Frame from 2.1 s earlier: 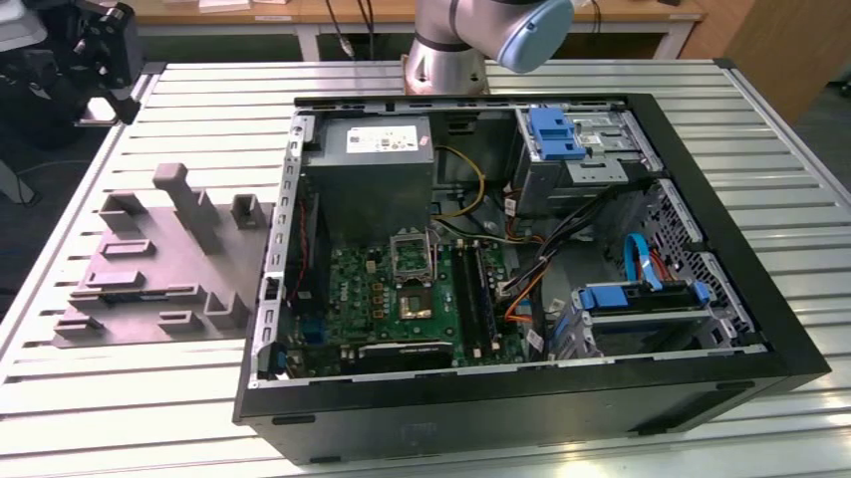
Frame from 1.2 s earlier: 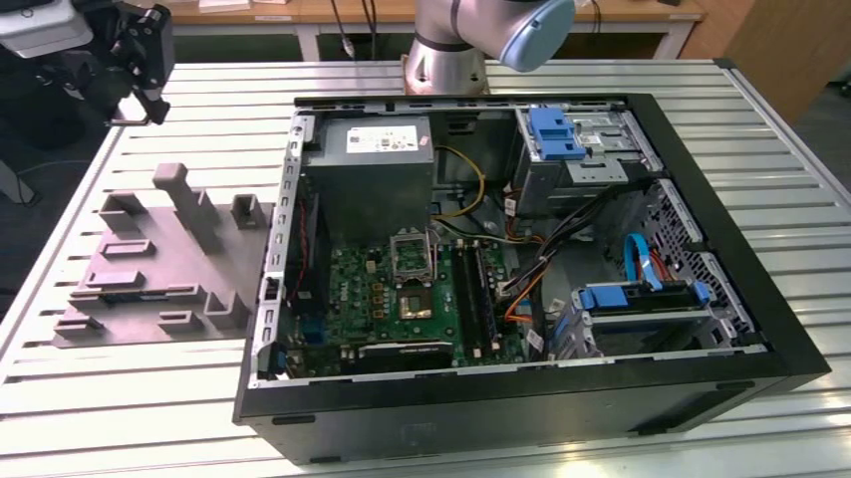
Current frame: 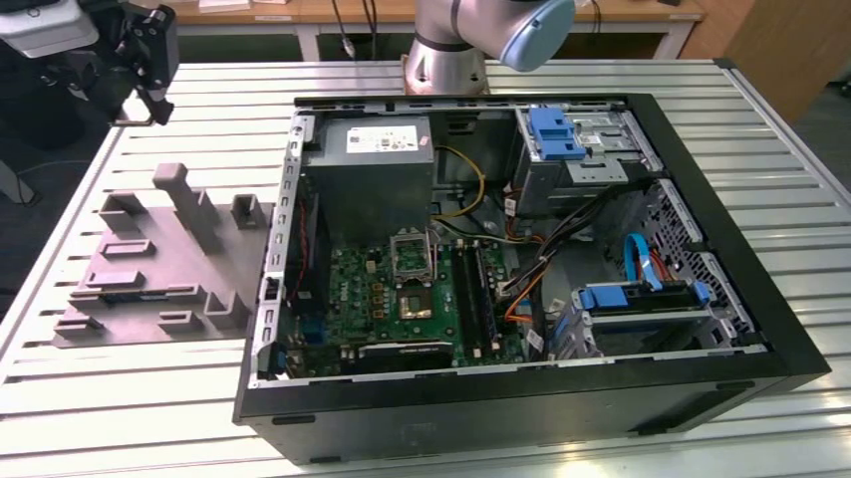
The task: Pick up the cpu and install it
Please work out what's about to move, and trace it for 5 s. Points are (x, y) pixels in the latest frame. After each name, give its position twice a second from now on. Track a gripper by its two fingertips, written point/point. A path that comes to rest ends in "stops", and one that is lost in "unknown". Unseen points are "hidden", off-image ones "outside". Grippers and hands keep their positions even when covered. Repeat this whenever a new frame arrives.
square silver CPU: (134, 113) (134, 115) (136, 116) (140, 116) (144, 116) (148, 116) (152, 116) (150, 118) (150, 121) (155, 121) (159, 121)
gripper: (165, 125)/(122, 125) (163, 129)/(121, 129) (163, 129)/(121, 129) (166, 129)/(124, 129) (172, 129)/(130, 128) (179, 128)/(137, 128) (181, 128)/(138, 128) (179, 132)/(137, 132) (180, 134)/(137, 134) (186, 134)/(143, 133) (190, 133)/(147, 133)

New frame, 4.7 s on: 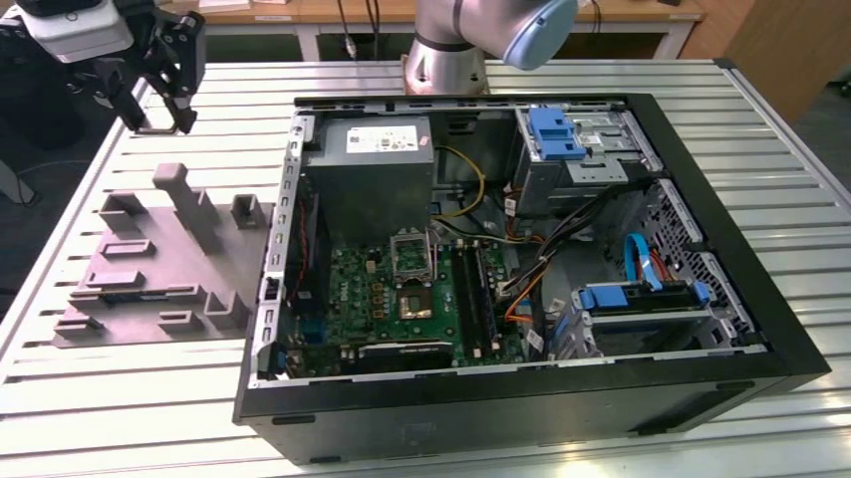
square silver CPU: (157, 121) (160, 121) (163, 121) (166, 121) (169, 121) (172, 121) (175, 120) (181, 119) (200, 119) (223, 119) (249, 119)
gripper: (188, 133)/(145, 133) (191, 133)/(148, 133) (193, 133)/(150, 133) (197, 133)/(154, 133) (200, 133)/(157, 133) (202, 133)/(159, 133) (204, 133)/(161, 133) (208, 132)/(165, 132) (224, 132)/(182, 132) (250, 131)/(208, 131) (275, 130)/(233, 130)

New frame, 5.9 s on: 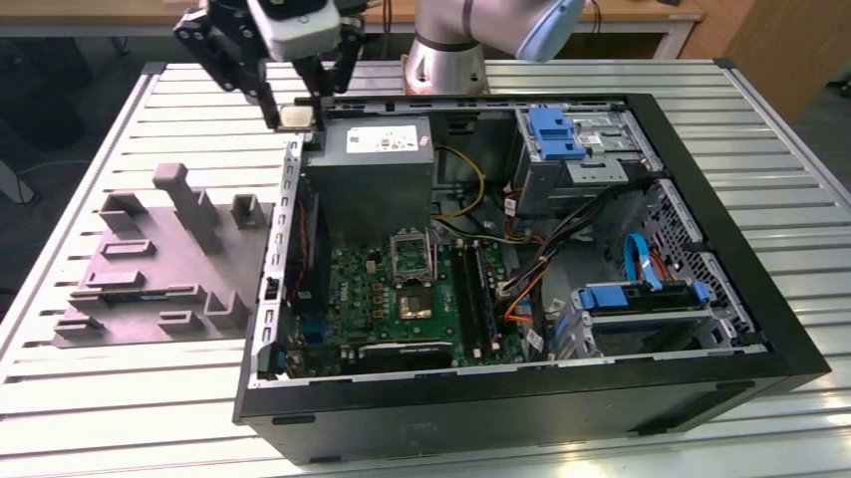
square silver CPU: (296, 118) (322, 118) (343, 119) (355, 122) (355, 129) (358, 135) (376, 139) (390, 143) (400, 146) stops
gripper: (321, 129)/(279, 129) (346, 129)/(304, 128) (370, 128)/(329, 128) (380, 130)/(339, 130) (380, 137)/(339, 137) (381, 145)/(339, 145) (397, 148)/(355, 148) (420, 149)/(379, 149) (424, 155)/(383, 155) stops

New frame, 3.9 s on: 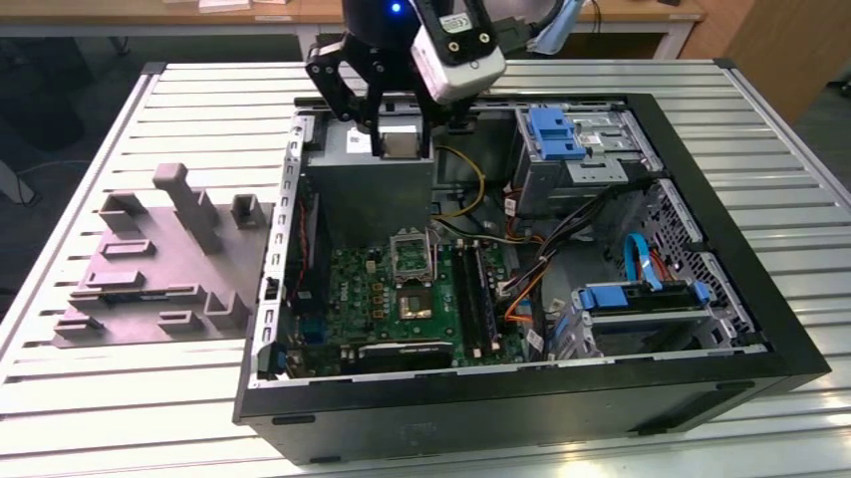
square silver CPU: (400, 146) (400, 146) (400, 147) (400, 147) (400, 149) (400, 154) (403, 167) (408, 177) (410, 193) (410, 206) (410, 212)
gripper: (424, 154)/(383, 154) (425, 156)/(383, 155) (425, 156)/(383, 156) (425, 156)/(383, 156) (425, 156)/(383, 156) (423, 160)/(382, 160) (426, 177)/(385, 177) (431, 183)/(391, 184) (433, 198)/(393, 199) (434, 213)/(394, 214) (434, 219)/(394, 221)

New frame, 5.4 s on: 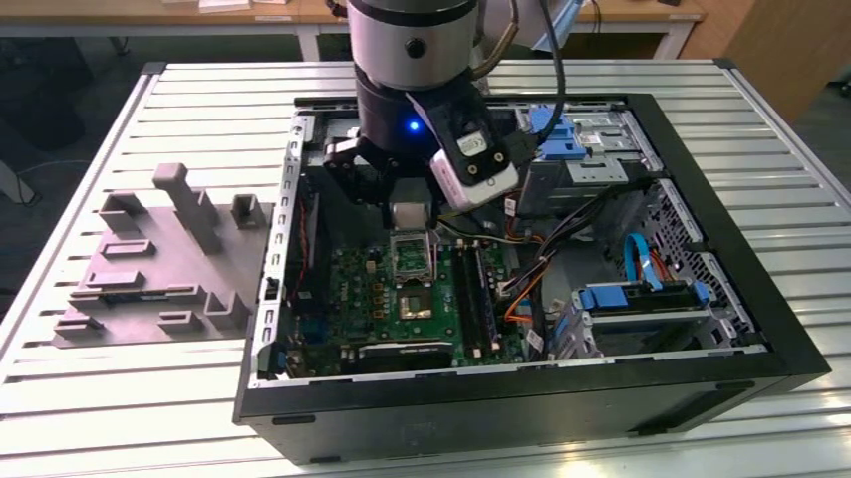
square silver CPU: (410, 216) (410, 222) (410, 228) (410, 234) (411, 240) (412, 246) (413, 252) (414, 258) stops
gripper: (433, 224)/(394, 226) (433, 229)/(395, 231) (433, 235)/(395, 237) (433, 240)/(395, 243) (432, 246)/(396, 248) (433, 252)/(397, 254) (435, 259)/(400, 262) (437, 265)/(401, 267) stops

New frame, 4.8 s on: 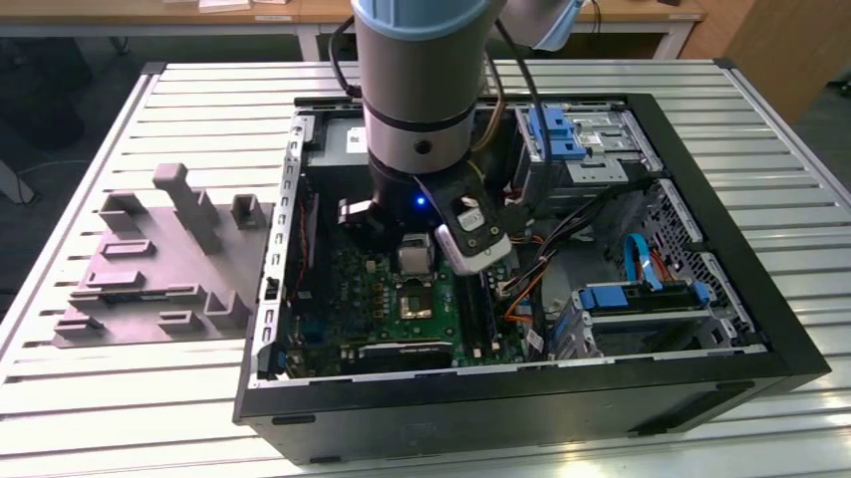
square silver CPU: (414, 260) (414, 264) (415, 268) (415, 274) (416, 279) (416, 285) (416, 290) (416, 294) stops
gripper: (437, 267)/(401, 270) (438, 270)/(403, 272) (438, 275)/(403, 277) (439, 282)/(404, 285) (439, 287)/(404, 290) (439, 292)/(404, 294) (438, 296)/(405, 299) (438, 300)/(405, 303) stops

